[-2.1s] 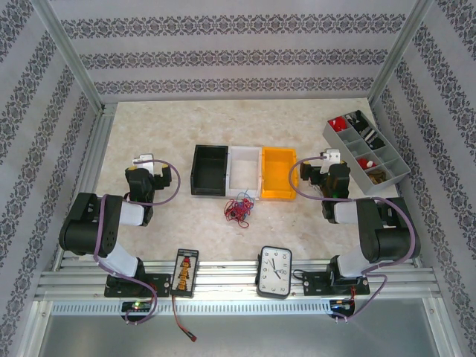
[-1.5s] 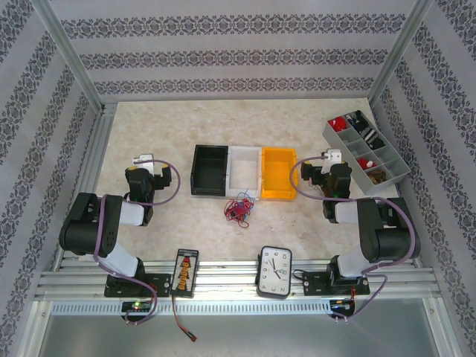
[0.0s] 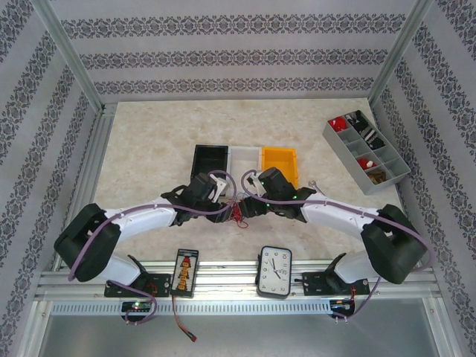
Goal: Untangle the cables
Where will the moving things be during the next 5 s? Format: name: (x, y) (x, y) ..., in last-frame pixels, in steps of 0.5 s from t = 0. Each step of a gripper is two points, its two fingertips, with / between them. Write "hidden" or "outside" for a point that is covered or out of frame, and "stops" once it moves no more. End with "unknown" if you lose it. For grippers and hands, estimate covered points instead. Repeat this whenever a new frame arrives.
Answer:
red cable: (237, 209) (237, 209) (237, 209) (236, 205) (235, 200) (229, 196) (221, 190) (210, 181) (214, 165) (195, 151) (196, 152)
red cable: (238, 214) (238, 214) (239, 214) (242, 214) (246, 215) (247, 219) (242, 224) (230, 231) stops
red cable: (239, 208) (240, 208) (240, 208) (244, 207) (248, 206) (248, 206) (248, 204) (251, 199) (253, 200) (257, 200) (257, 200)
blue cable: (243, 205) (244, 205) (244, 204) (247, 205) (251, 206) (252, 209) (249, 208) (242, 201) (249, 208) (257, 209) (257, 209)
black cable: (240, 208) (241, 208) (241, 208) (244, 207) (248, 205) (249, 206) (250, 205) (251, 202) (255, 205) (262, 206) (262, 206)
robot's left gripper: (216, 204)/(228, 210) (226, 207)/(226, 207) (229, 206)/(229, 206) (231, 206)/(231, 206) (220, 198)/(220, 198) (207, 187)/(207, 187) (196, 177)/(196, 177) (183, 166)/(183, 166) (187, 155)/(187, 155) (168, 147)/(168, 147) (172, 144)/(172, 144)
robot's right gripper: (242, 206)/(257, 200) (241, 210)/(256, 204) (239, 208)/(255, 202) (238, 208)/(254, 204) (246, 208)/(262, 206) (249, 205)/(264, 205) (256, 204)/(272, 206) (262, 201)/(277, 205) (262, 200)/(278, 205) (277, 201)/(295, 206) (288, 193)/(307, 200)

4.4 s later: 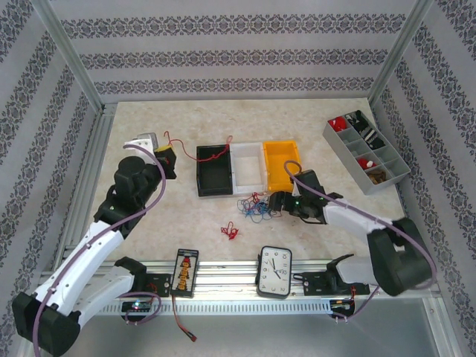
red cable: (196, 150) (190, 152) (206, 160) (213, 169) (216, 170) (217, 169) stops
robot's left gripper: (170, 147)/(170, 147) (169, 144)/(169, 144) (183, 153)/(183, 153) (196, 156)/(196, 156) (211, 162)/(211, 162) (215, 168)/(216, 168) (216, 158)/(218, 158) (205, 145)/(221, 147) (216, 211)/(227, 220) (226, 221)/(232, 227) (230, 221)/(230, 221)
robot's right gripper: (272, 203)/(289, 208) (287, 193)/(306, 200) (288, 191)/(307, 198) (287, 188)/(306, 195) (287, 187)/(307, 194) (286, 187)/(306, 194) (286, 187)/(306, 194) (284, 189)/(303, 195) (280, 194)/(300, 200) (280, 191)/(300, 197) (280, 188)/(300, 194)

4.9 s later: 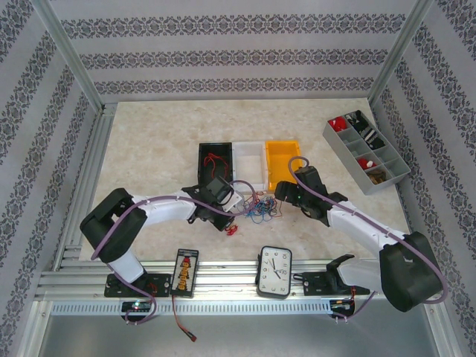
red cable: (231, 230) (230, 214) (230, 198) (230, 185) (237, 180) (243, 176) (237, 181) (231, 187) (225, 184) (219, 178) (217, 186)
robot's left gripper: (229, 221)/(230, 222) (229, 207)/(229, 207) (224, 181)/(224, 181) (225, 179)/(225, 179) (218, 175)/(218, 175) (205, 172)/(205, 172) (178, 166)/(178, 166) (193, 167)/(193, 167) (207, 160)/(207, 160) (211, 154)/(217, 155) (195, 151)/(208, 151)
robot's right gripper: (281, 189)/(300, 195) (264, 192)/(284, 193) (239, 188)/(251, 184) (231, 190)/(238, 187) (245, 181)/(246, 181) (266, 177)/(267, 177) (292, 183)/(292, 183) (263, 174)/(263, 174) (224, 166)/(225, 166) (215, 159)/(215, 159) (228, 158)/(228, 158)

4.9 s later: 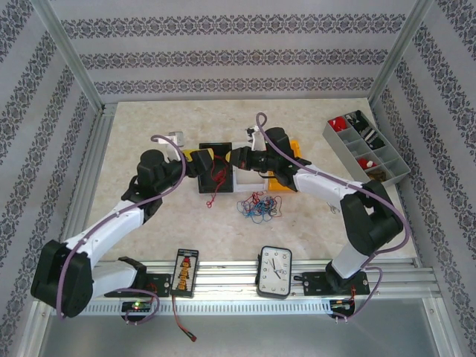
red cable: (216, 184) (222, 196) (227, 208) (232, 220) (233, 215) (220, 185) (198, 146) (205, 145) (218, 158) (213, 167) (211, 169)
robot's left gripper: (200, 150)/(211, 150) (193, 178)/(207, 179) (207, 204)/(220, 211) (207, 208)/(216, 213) (212, 209)/(212, 209) (199, 174)/(199, 174) (179, 153)/(180, 153) (187, 149)/(187, 149) (215, 169)/(215, 169) (213, 174)/(214, 174) (214, 150)/(230, 153)
robot's right gripper: (226, 158)/(226, 158) (236, 169)/(236, 169) (244, 169)/(246, 169) (247, 170)/(248, 170) (250, 168)/(252, 169) (250, 169)/(252, 169) (252, 169)/(254, 170) (254, 171)/(257, 171) (261, 170)/(263, 171) stops

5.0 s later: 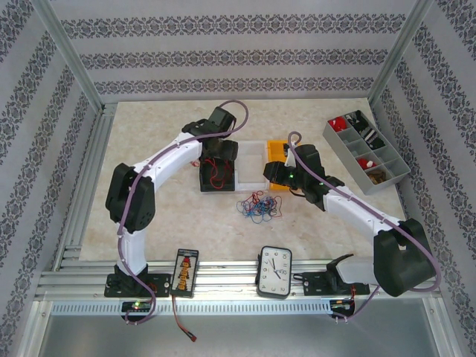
robot's left gripper: (214, 150)/(230, 153) (184, 161)/(201, 160) (183, 167)/(198, 162) (191, 165)/(200, 161) (195, 162)/(197, 162) (204, 144)/(204, 144) (211, 151)/(212, 151) (219, 158)/(220, 158) (213, 152)/(224, 152) (205, 130)/(225, 128) (229, 178)/(246, 185)
robot's right gripper: (264, 169)/(266, 170) (259, 172)/(262, 173) (259, 174)/(262, 174) (259, 173)/(262, 174) (259, 174)/(262, 175) (259, 174)/(262, 175) (260, 174)/(263, 175) (261, 175)/(263, 176) (261, 175)/(264, 175) (261, 174)/(264, 175) (260, 191)/(265, 192)

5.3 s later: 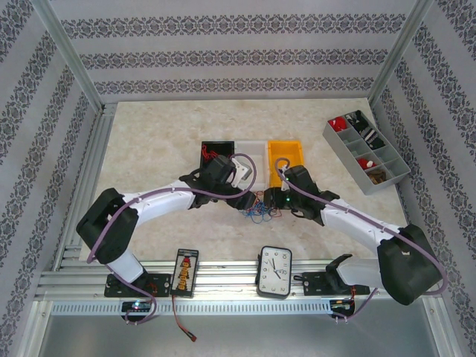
red cable: (257, 199) (257, 199) (258, 193) (258, 186) (255, 180) (231, 174) (212, 165) (204, 150) (207, 153) (211, 157) (215, 160)
black cable: (262, 206) (262, 206) (261, 203) (259, 199) (257, 197) (252, 198) (249, 200) (250, 204) (251, 204) stops
robot's left gripper: (238, 189)/(252, 199) (249, 187)/(261, 196) (251, 195)/(260, 202) (260, 195)/(261, 196) (249, 174)/(249, 174) (226, 169)/(227, 170) (194, 160)/(194, 160) (192, 147)/(192, 147) (202, 148)/(215, 146) (223, 158)/(243, 164) (256, 192)/(270, 207)
robot's right gripper: (265, 197)/(272, 197) (271, 207)/(278, 208) (271, 208)/(278, 209) (272, 208)/(278, 209) (275, 211)/(279, 211) (276, 210)/(280, 211) (277, 209)/(280, 210) (278, 208)/(282, 209) (280, 208)/(283, 209) (283, 207)/(289, 209) (288, 200)/(297, 203)

